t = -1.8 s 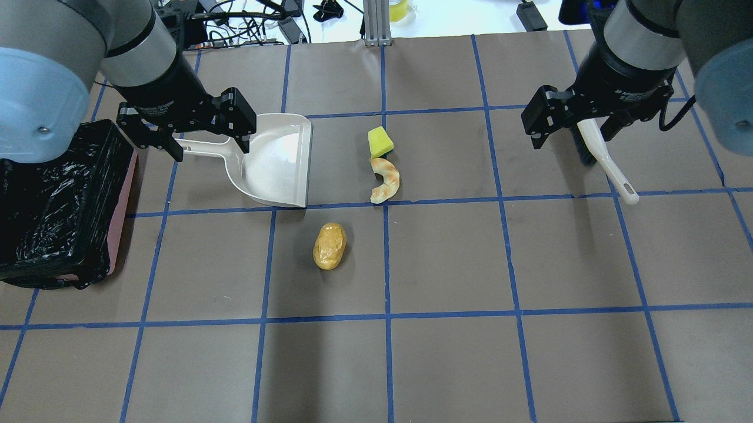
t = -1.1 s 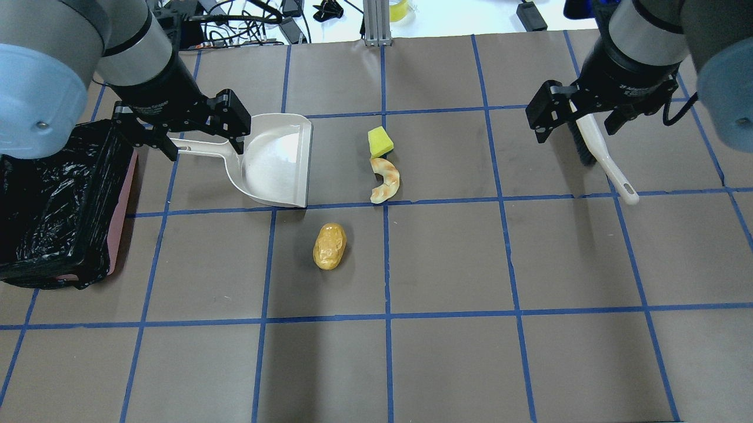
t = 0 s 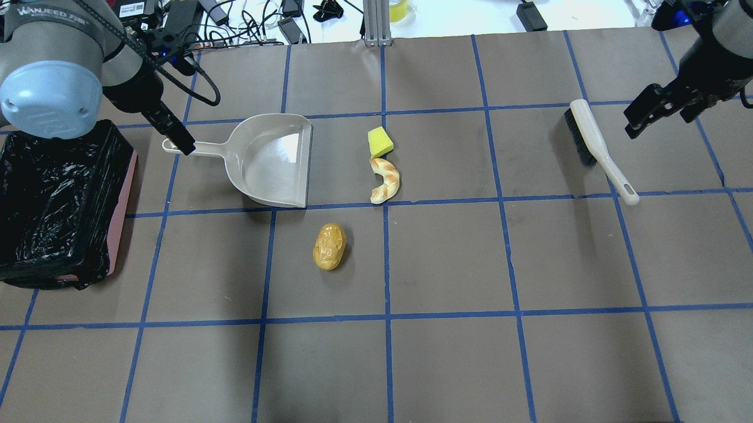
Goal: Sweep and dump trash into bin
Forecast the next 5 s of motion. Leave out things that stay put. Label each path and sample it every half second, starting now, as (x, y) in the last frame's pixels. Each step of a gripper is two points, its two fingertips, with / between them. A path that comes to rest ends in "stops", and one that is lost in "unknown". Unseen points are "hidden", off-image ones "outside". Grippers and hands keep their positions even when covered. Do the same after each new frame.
white brush with black bristles: (599, 148) (599, 148) (599, 148) (599, 148) (599, 148) (599, 149) (600, 143) (586, 136) (526, 138) (464, 153) (435, 165)
robot's left gripper: (167, 125)/(190, 154) (197, 141)/(205, 171) (207, 135)/(212, 167) (212, 138)/(212, 171) (217, 145)/(216, 177) (221, 149)/(221, 180) (223, 152)/(222, 178) (225, 166)/(225, 173) (226, 167)/(226, 170) (229, 173)/(229, 176) (232, 174)/(232, 177)
robot's right gripper: (631, 136)/(680, 122) (621, 157)/(664, 146) (608, 175)/(649, 169) (601, 191)/(639, 185) (604, 189)/(635, 185) (613, 191)/(628, 188) (623, 190)/(635, 188) (602, 175)/(615, 174) (530, 177)/(543, 176) (464, 194)/(477, 195) (426, 213)/(439, 213)

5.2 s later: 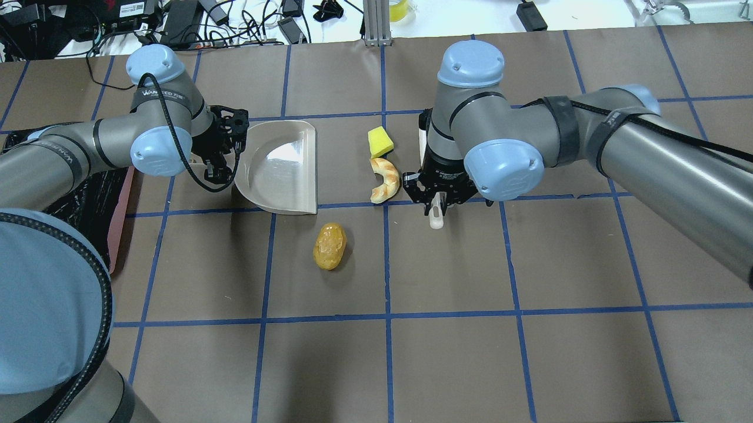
white dustpan: (256, 166) (257, 166) (258, 166) (258, 166) (257, 166) (245, 178) (237, 205) (237, 229) (237, 236) stops
white brush with black bristles: (428, 168) (405, 171) (352, 172) (296, 174) (273, 174) (300, 148) (325, 162) (356, 220) (359, 253) (334, 265) (293, 262)
yellow sponge piece: (380, 142) (377, 141) hidden hidden hidden (265, 156) (261, 181) (257, 204) (256, 210) stops
curved croissant piece: (385, 181) (380, 180) hidden hidden hidden (259, 204) (250, 231) (249, 256) stops
robot's left gripper: (232, 173)/(232, 176) (232, 172)/(232, 175) (233, 174)/(233, 177) (233, 174)/(233, 177) (233, 173)/(232, 176) (222, 184)/(222, 187) (212, 219)/(211, 222) (210, 239)/(209, 242) stops
robot's right gripper: (418, 216)/(431, 217) (393, 217)/(406, 218) (340, 218)/(352, 220) (280, 218)/(293, 221) (260, 221)/(273, 224) (295, 210)/(309, 212) (332, 222)/(346, 225) (352, 279)/(366, 283) (335, 308)/(349, 311) (313, 316)/(327, 320) (266, 303)/(279, 308)

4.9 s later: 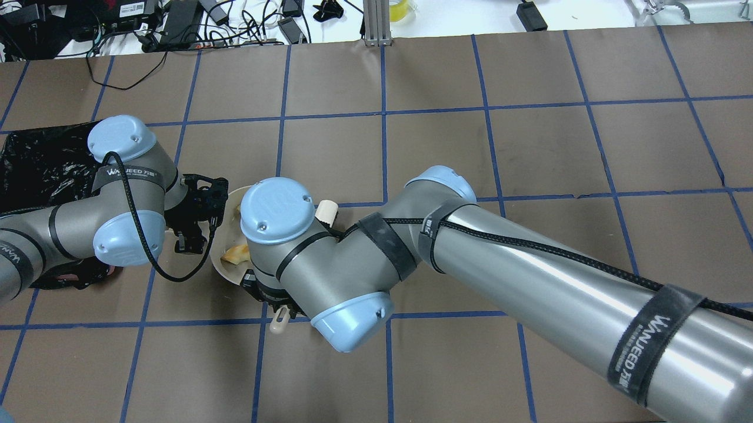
white dustpan: (237, 236) (233, 233) (228, 226) (204, 193) (151, 152) (39, 142) (4, 185) hidden hidden hidden hidden
white brush with black bristles: (305, 264) (268, 256) (276, 254) (339, 204) (409, 157) (502, 130) (568, 131) (589, 133) (601, 136) stops
yellow sponge piece: (254, 210) hidden hidden hidden (169, 128) (43, 127) hidden hidden hidden (19, 245) (20, 242)
curved croissant piece: (246, 260) hidden hidden hidden (180, 180) (69, 168) (8, 202) hidden hidden (64, 243) (64, 243)
golden potato: hidden (275, 210) (272, 203) (245, 170) (192, 128) (68, 118) (8, 160) hidden hidden (64, 198) (59, 207)
robot's left gripper: (209, 240)/(208, 244) (206, 238)/(205, 241) (202, 231)/(201, 235) (193, 215)/(193, 219) (136, 175)/(136, 179) (20, 181)/(20, 184) outside outside outside outside outside
robot's right gripper: (280, 308)/(293, 313) (238, 297)/(251, 303) (254, 297)/(268, 302) (310, 268)/(324, 272) (407, 208)/(422, 210) (498, 175)/(513, 176) (573, 172)/(588, 172) (607, 176)/(621, 176) stops

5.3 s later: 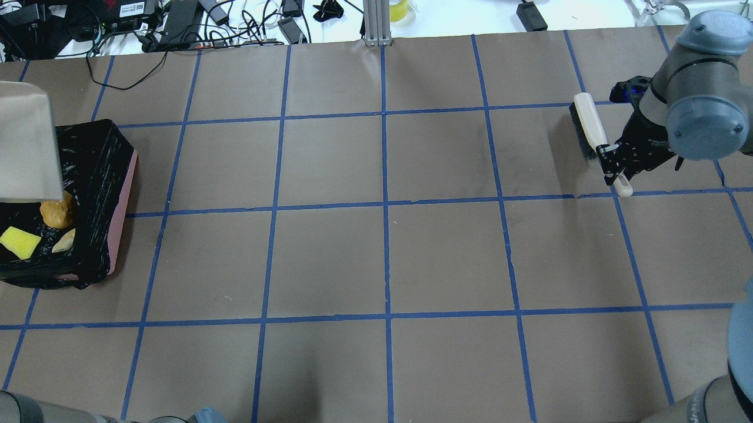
white dustpan: (0, 140) (95, 135) (189, 130) (226, 136) (240, 143) (246, 148) stops
white brush with black bristles: (598, 141) (601, 148) (604, 156) stops
robot's left gripper: outside (110, 124)/(110, 128) (184, 135)/(184, 138) (206, 141)/(205, 145) (220, 144)/(220, 147) (224, 145)/(223, 151) (225, 140)/(221, 155) (219, 131)/(219, 147) (203, 118)/(213, 135) (173, 113)/(205, 129) (150, 120)/(197, 128)
robot's right gripper: (608, 182)/(621, 182) (607, 182)/(621, 182) (603, 182)/(626, 181) (604, 172)/(641, 171) (625, 146)/(678, 145) (598, 125)/(658, 127) (540, 130)/(601, 130) (506, 139)/(567, 138) (509, 137)/(571, 136) (512, 135)/(575, 133) (513, 132)/(576, 131)

